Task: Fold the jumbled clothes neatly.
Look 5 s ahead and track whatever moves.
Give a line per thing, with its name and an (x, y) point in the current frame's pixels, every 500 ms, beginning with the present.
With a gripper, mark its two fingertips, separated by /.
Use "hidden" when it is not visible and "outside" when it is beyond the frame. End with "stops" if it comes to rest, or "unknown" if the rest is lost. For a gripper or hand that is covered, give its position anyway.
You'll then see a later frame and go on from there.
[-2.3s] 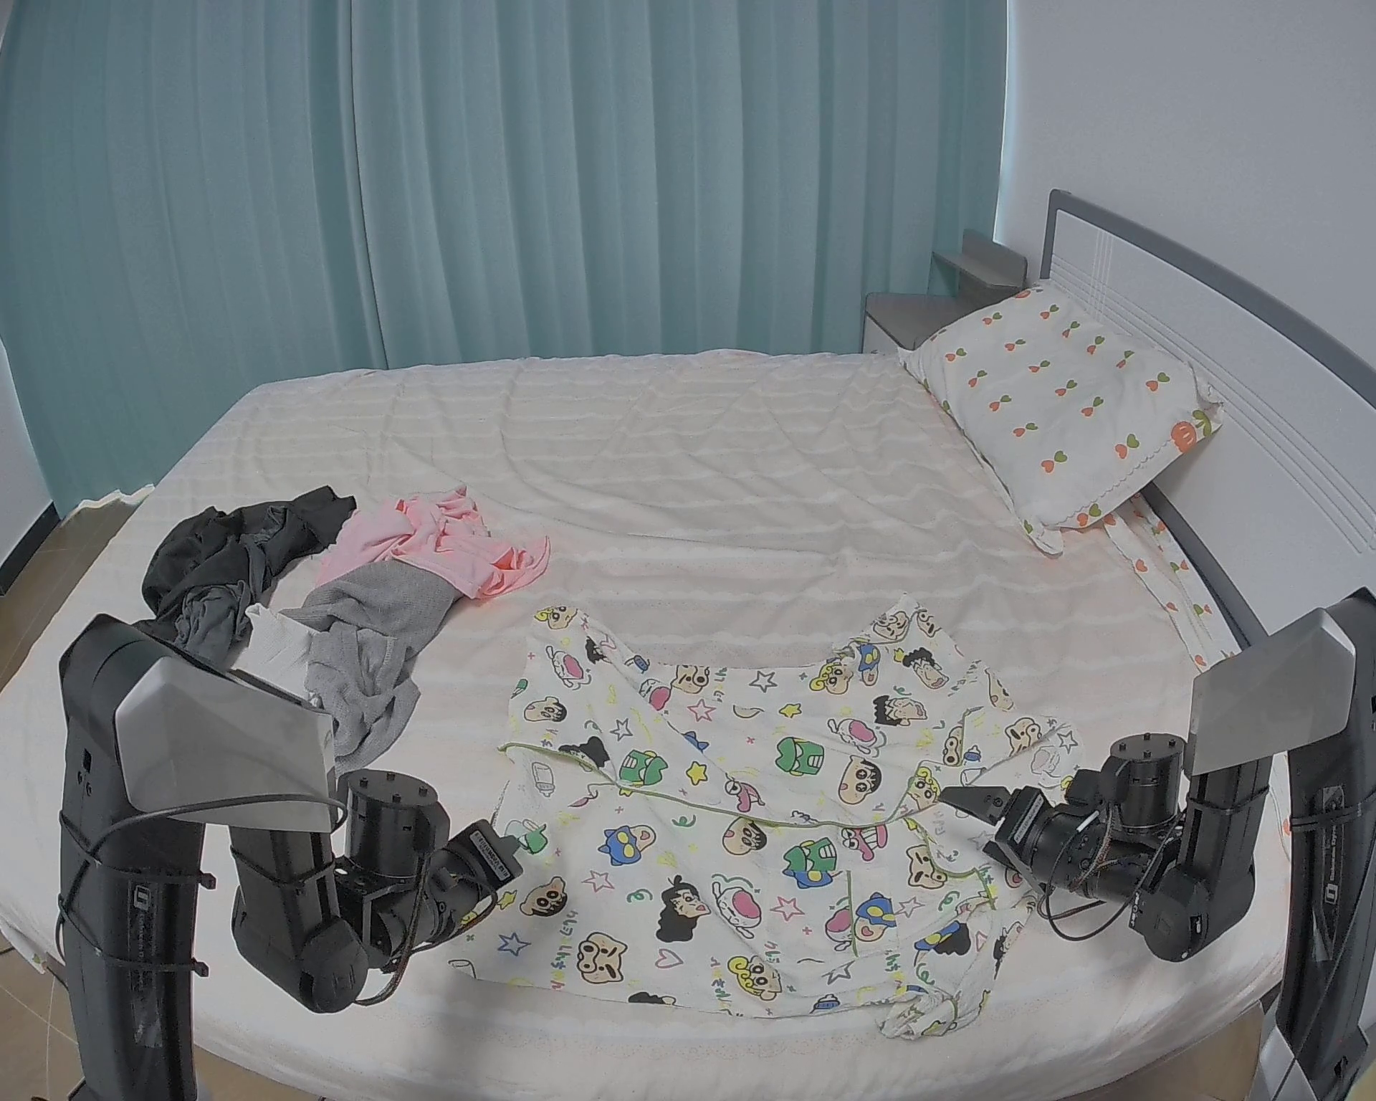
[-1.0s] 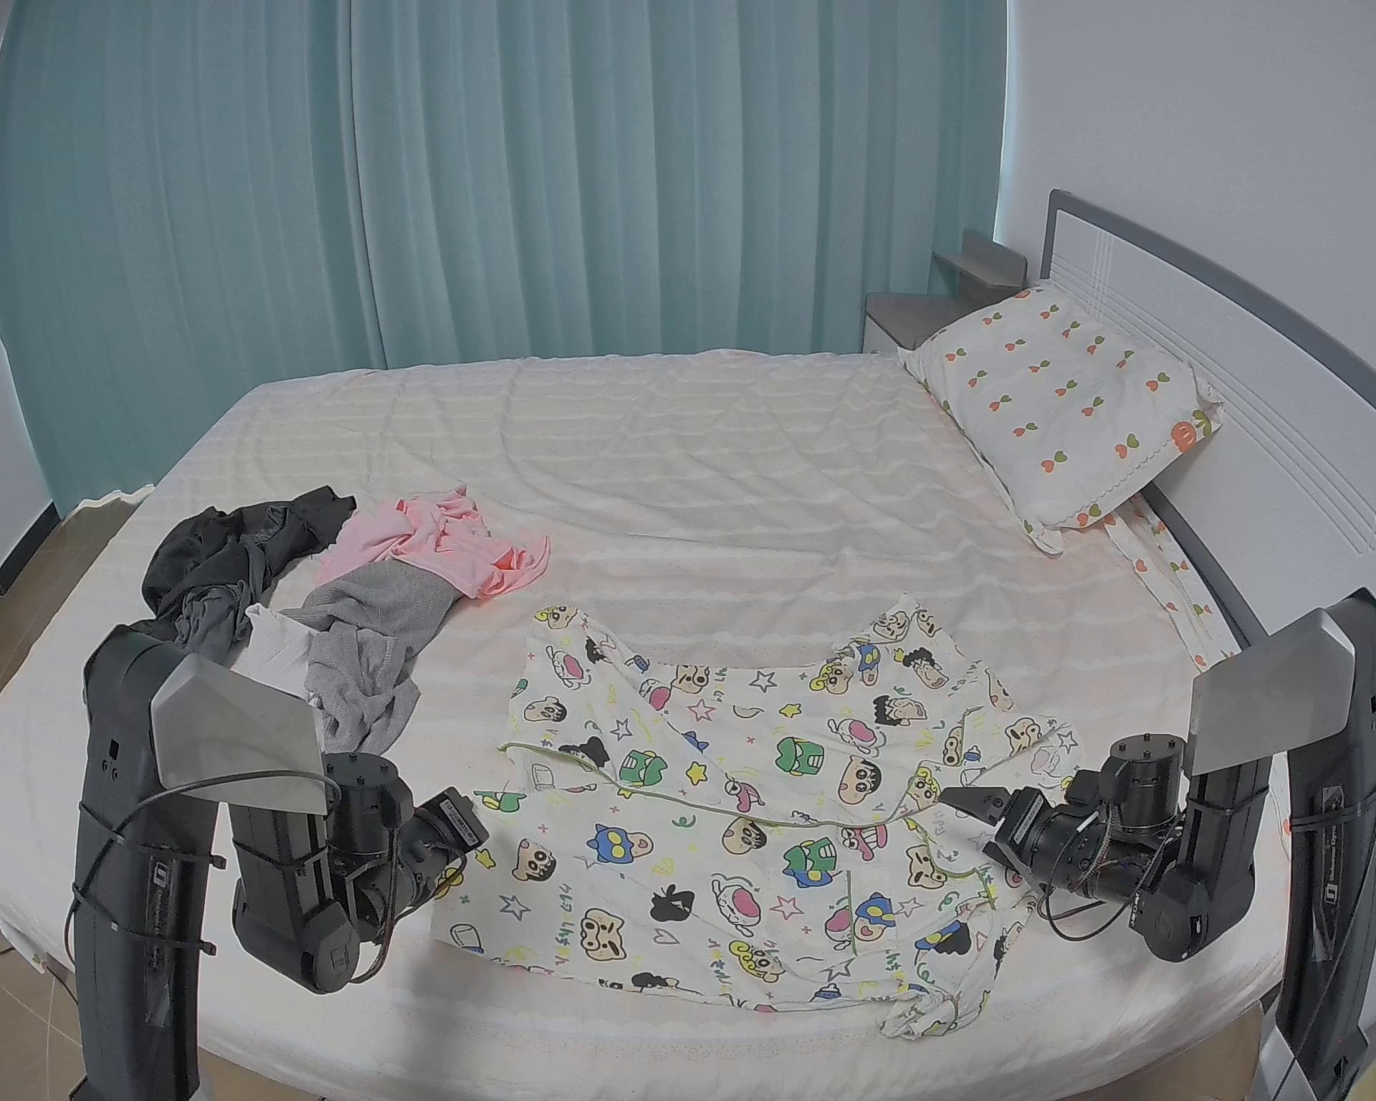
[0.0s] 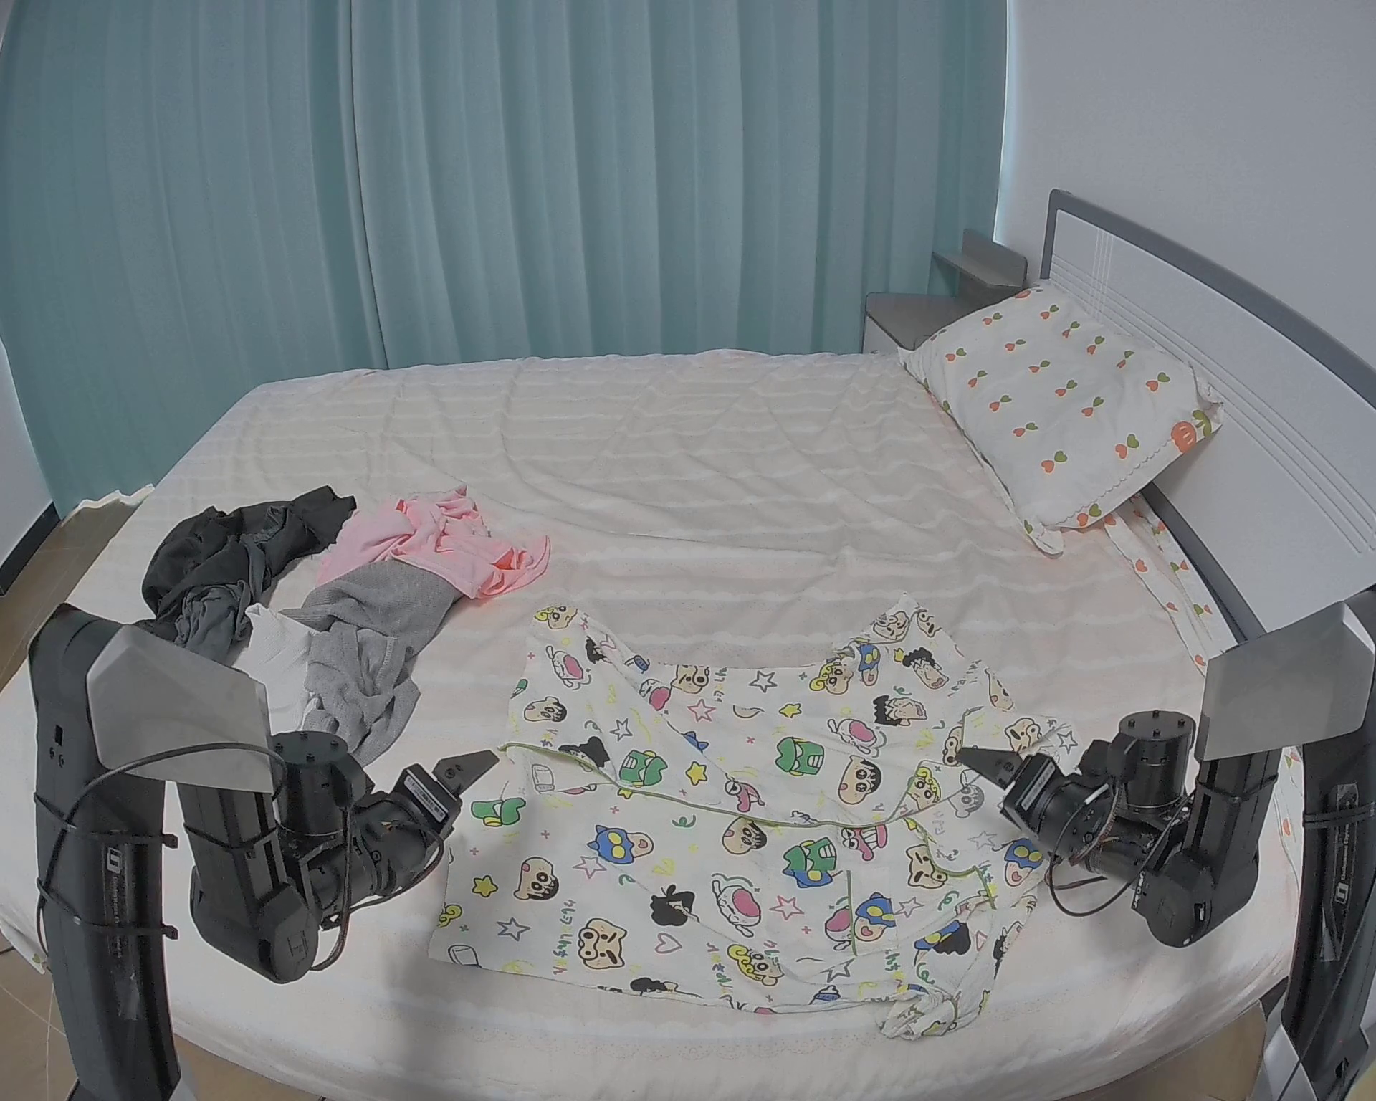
white cartoon-print pajama shirt: (763, 824) (763, 824) (765, 847) stops
robot's right gripper: (964, 741)/(1007, 796) (951, 667)/(994, 725) (939, 621)/(989, 678) (932, 604)/(989, 646) (920, 630)/(976, 666) (922, 646)/(953, 664) (952, 635)/(955, 637) (966, 630)/(969, 631) (911, 630)/(969, 664) (936, 670)/(939, 672) (958, 645)/(961, 647)

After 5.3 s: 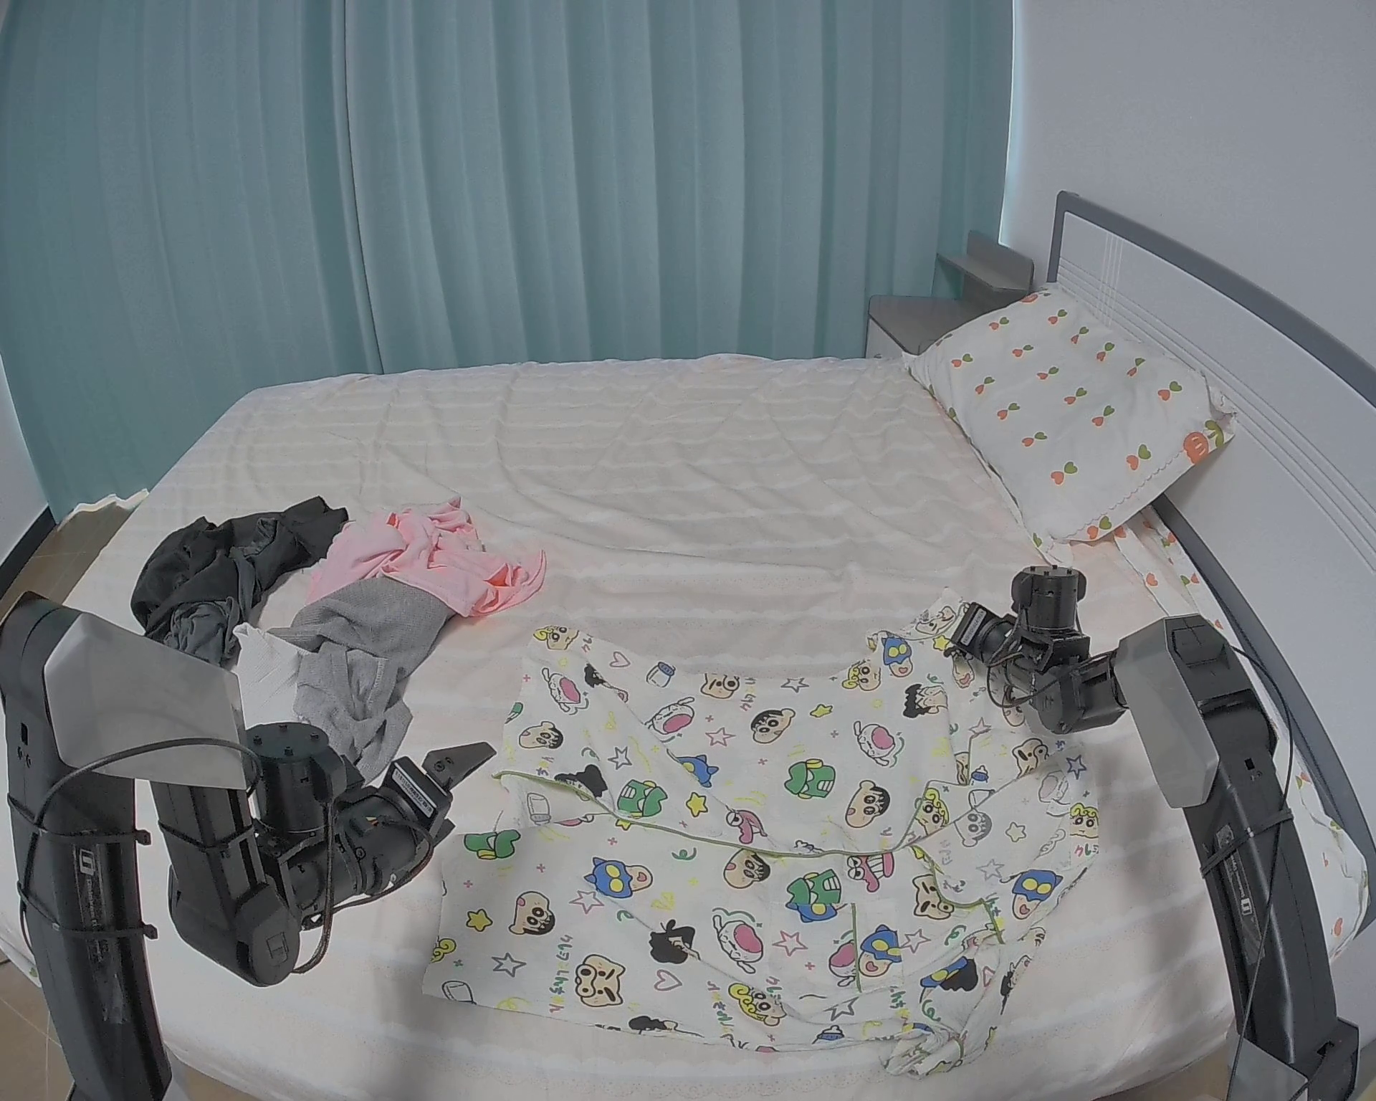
white cartoon-print pajama shirt: (770, 843) (770, 843) (770, 843) (768, 805) (766, 759) (763, 712) stops
robot's left gripper: (449, 823)/(488, 753) (450, 823)/(489, 753) (450, 822)/(490, 753) (449, 832)/(489, 762) (444, 847)/(488, 780) (443, 876)/(500, 825) stops
robot's right gripper: (969, 623)/(972, 625) (969, 611)/(993, 627) (1001, 543)/(1051, 591) (992, 599)/(1044, 648) (982, 744)/(1038, 791) (971, 888)/(1036, 914) (888, 834)/(953, 861) (897, 840)/(962, 869) (937, 850)/(941, 852) (975, 862)/(978, 863) (979, 849)/(1025, 877)

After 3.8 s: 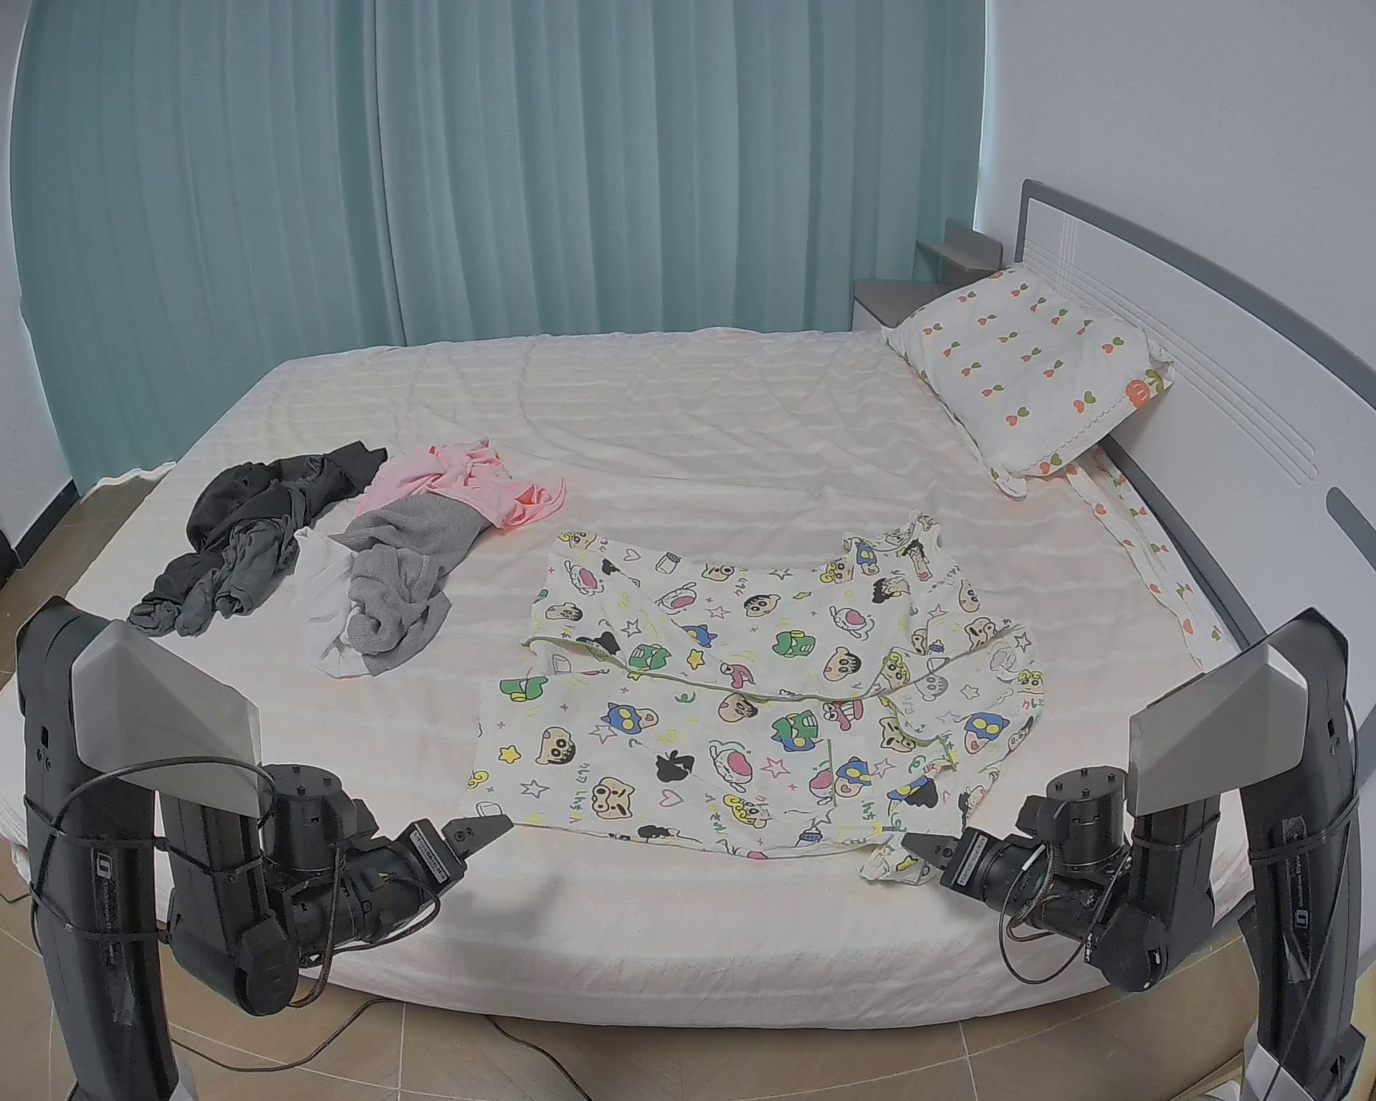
robot's left gripper: (449, 875)/(506, 825) (449, 877)/(507, 826) (451, 876)/(509, 826) (451, 876)/(509, 826) (451, 876)/(509, 826) (451, 876)/(509, 826) (445, 874)/(507, 830) (436, 868)/(507, 827) (439, 794)/(510, 750) (453, 797)/(527, 759) (475, 792)/(552, 758)
robot's right gripper: (916, 838)/(952, 855) (952, 866)/(955, 867) (990, 863)/(998, 867) (966, 866)/(1026, 889) (938, 867)/(978, 877) (982, 885)/(985, 886) (1005, 881)/(1008, 882) (1003, 889)/(1006, 890) stops

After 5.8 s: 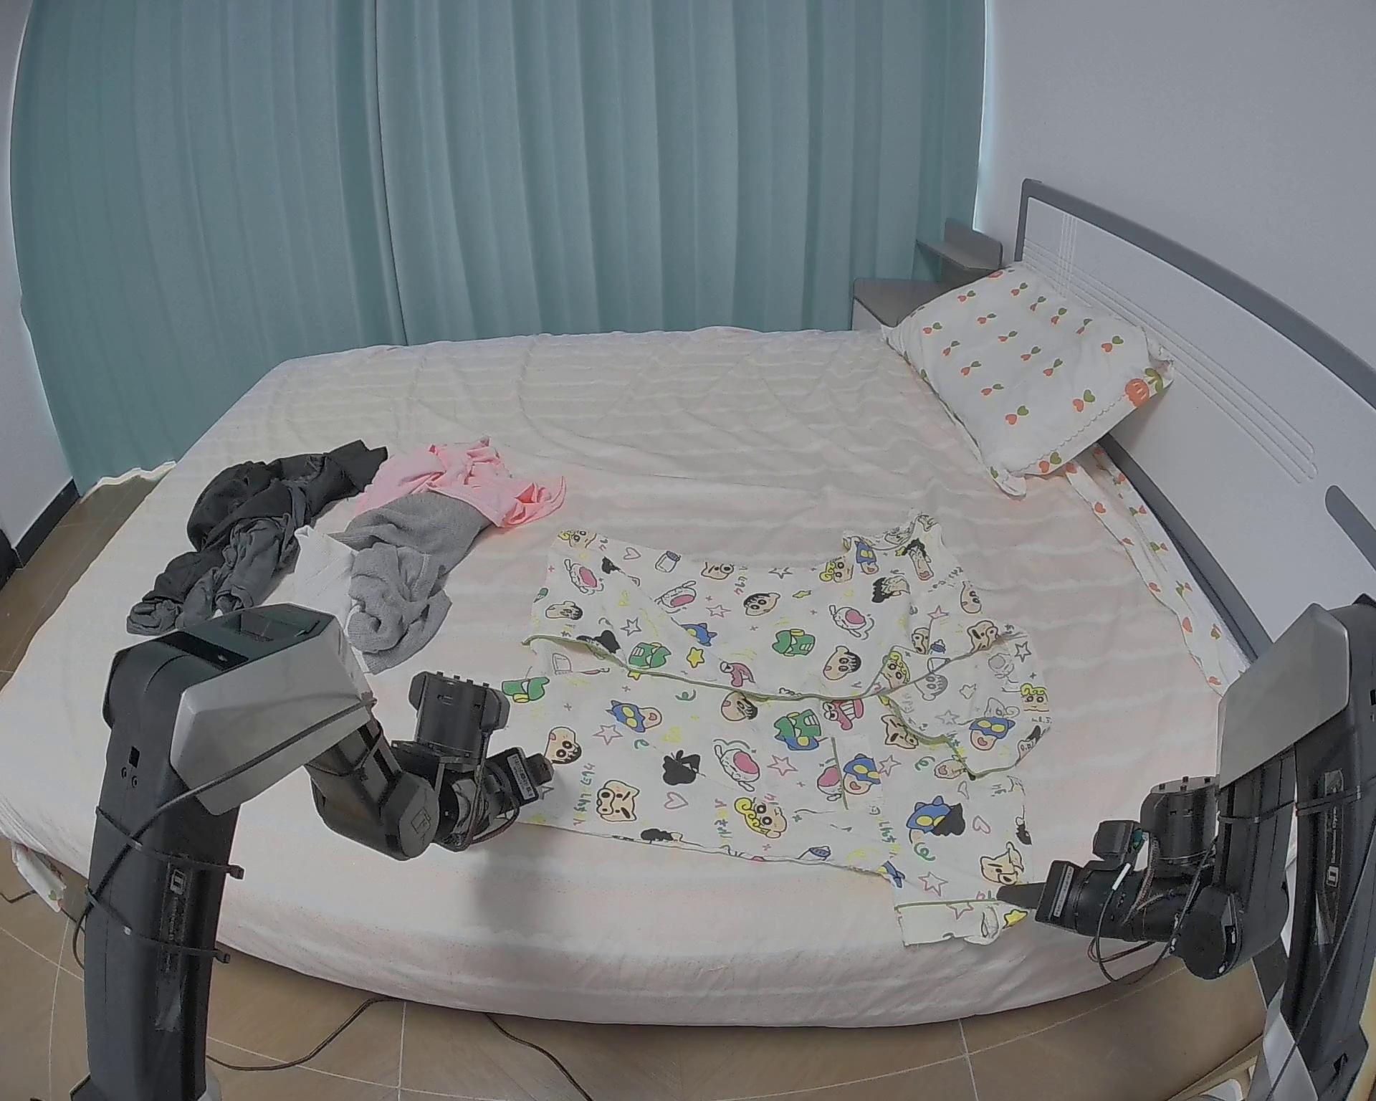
white cartoon-print pajama shirt: (770, 716) (770, 716) (772, 722) (774, 738) (774, 744) (774, 753) (776, 763) (776, 766) (780, 740) (776, 716) (769, 707)
robot's left gripper: (464, 800)/(538, 771) (497, 792)/(501, 790) (476, 803)/(480, 801) (465, 824)/(470, 822) (459, 850)/(463, 848) (464, 880)/(468, 878) (465, 909)/(470, 908) (466, 900)/(471, 899) (482, 815)/(487, 812) (491, 753)/(495, 751) (496, 742)/(501, 740)
robot's right gripper: (1002, 893)/(1004, 894) (1004, 893)/(1006, 894) (1010, 913)/(1013, 914) (1019, 935)/(1022, 935) (1023, 933)/(1026, 933) (1040, 933)/(1043, 933) (1048, 938)/(1050, 938) (1050, 912)/(1053, 911) (1052, 824)/(1055, 824) (1040, 756)/(1042, 756) (1031, 715)/(1033, 715)

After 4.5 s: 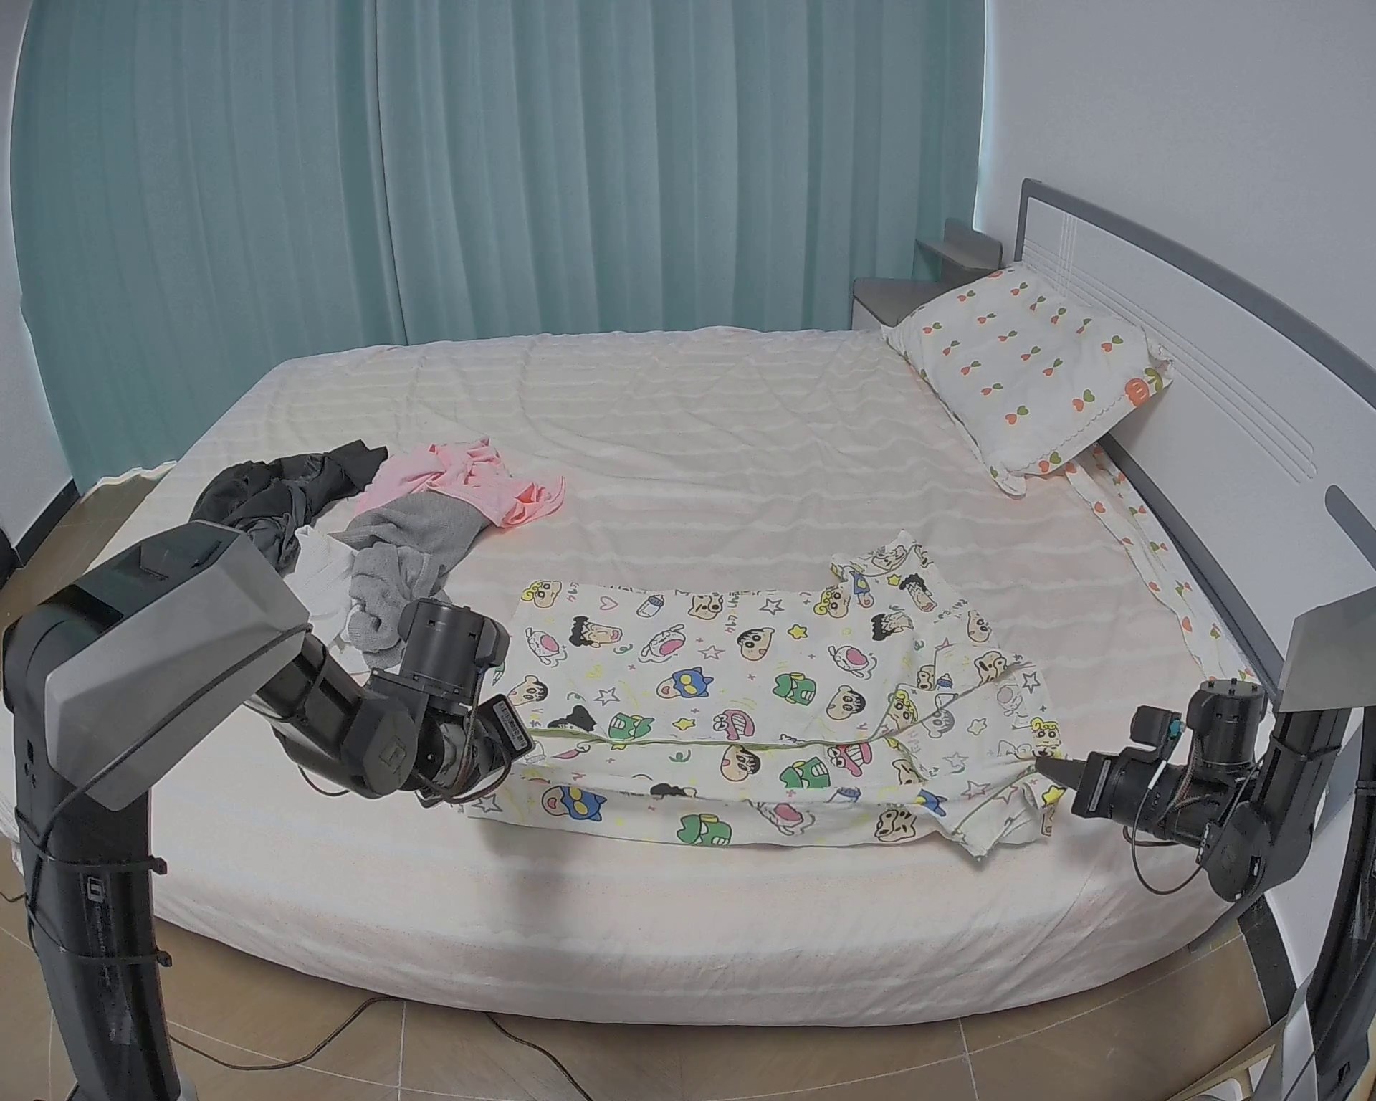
white cartoon-print pajama shirt: (776, 716) (769, 707) (765, 702) (765, 701) (765, 701) (765, 701) (766, 704) (767, 720) (769, 736) (772, 751) (774, 766)
robot's left gripper: (491, 753)/(495, 751) (496, 742)/(501, 740) (506, 728)/(510, 726) (478, 743)/(544, 695) (451, 735)/(518, 672) (456, 799)/(507, 711) (465, 834)/(494, 732) (462, 816)/(496, 721) (482, 838)/(525, 752) (483, 847)/(527, 762) (482, 851)/(527, 766)
robot's right gripper: (1040, 756)/(1042, 756) (1031, 715)/(1033, 715) (1021, 698)/(1024, 699) (994, 690)/(1039, 704) (1019, 659)/(1063, 707) (1008, 664)/(1039, 733) (989, 710)/(1021, 777) (980, 723)/(1016, 787) (980, 722)/(1018, 786) (974, 737)/(1015, 799) (973, 774)/(1022, 829)

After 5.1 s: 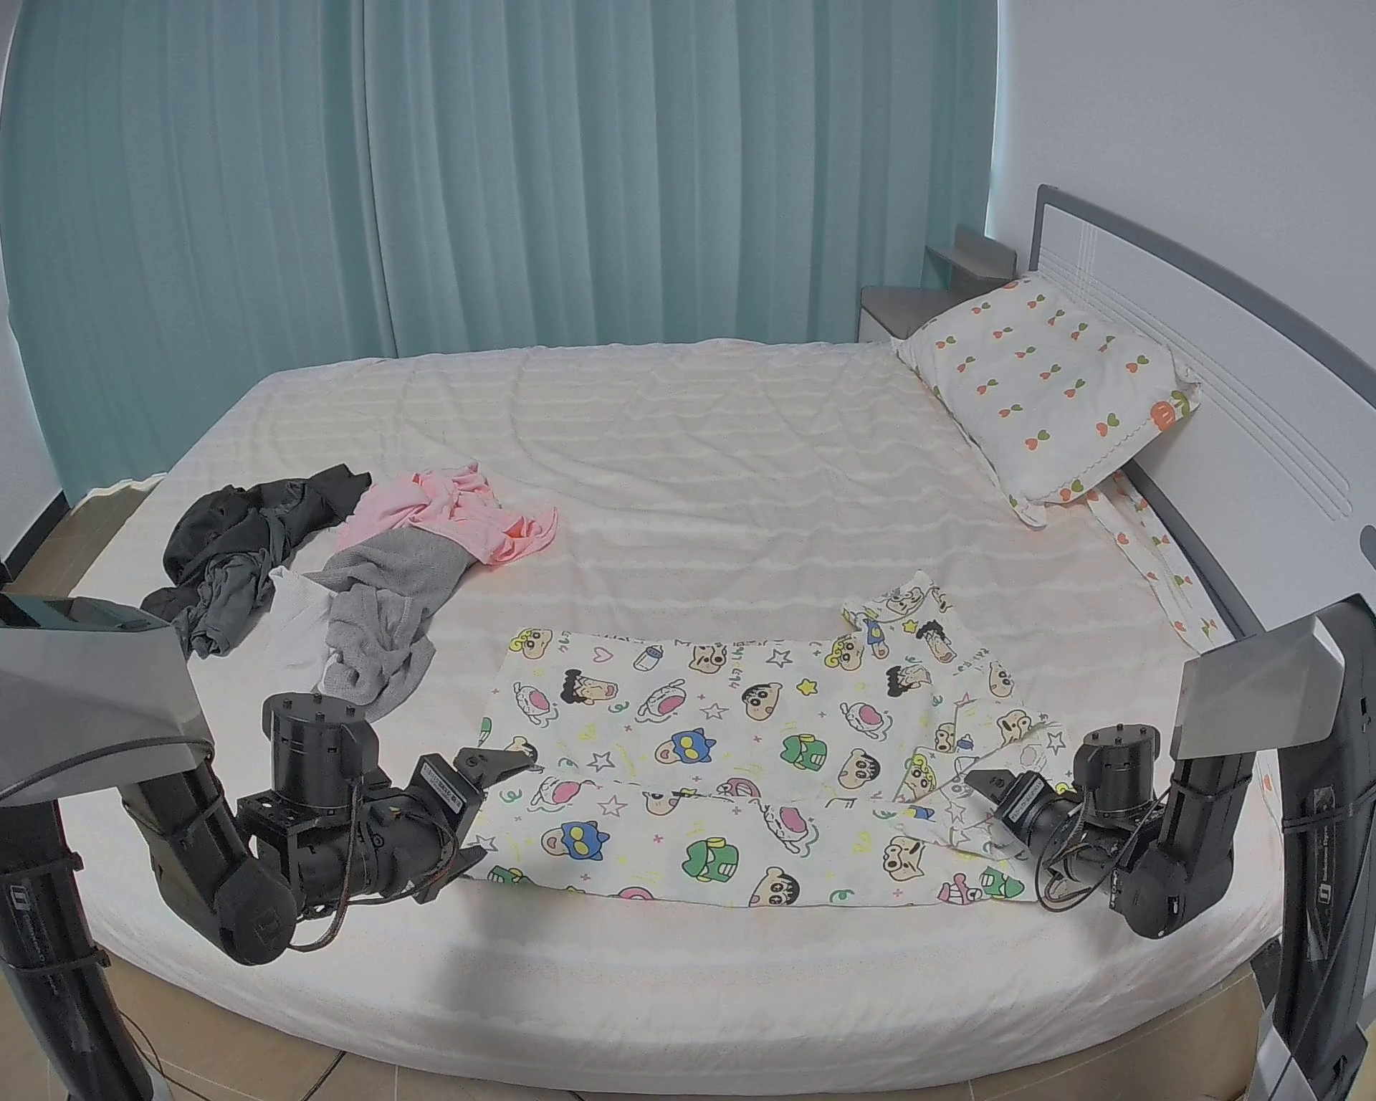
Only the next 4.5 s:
white cartoon-print pajama shirt: (774, 766) (774, 766) (774, 766) (776, 766) (778, 768) (778, 768) (778, 768) (778, 768) (778, 768) (778, 802)
robot's right gripper: (970, 778)/(1020, 832) (1002, 811)/(1005, 814) (1026, 819)/(1028, 822) (1024, 848)/(1032, 856) (1022, 828)/(1078, 883) (995, 748)/(1055, 799) (973, 795)/(1036, 841) (978, 829)/(1041, 873) (958, 704)/(1009, 763) (969, 676)/(1017, 739)

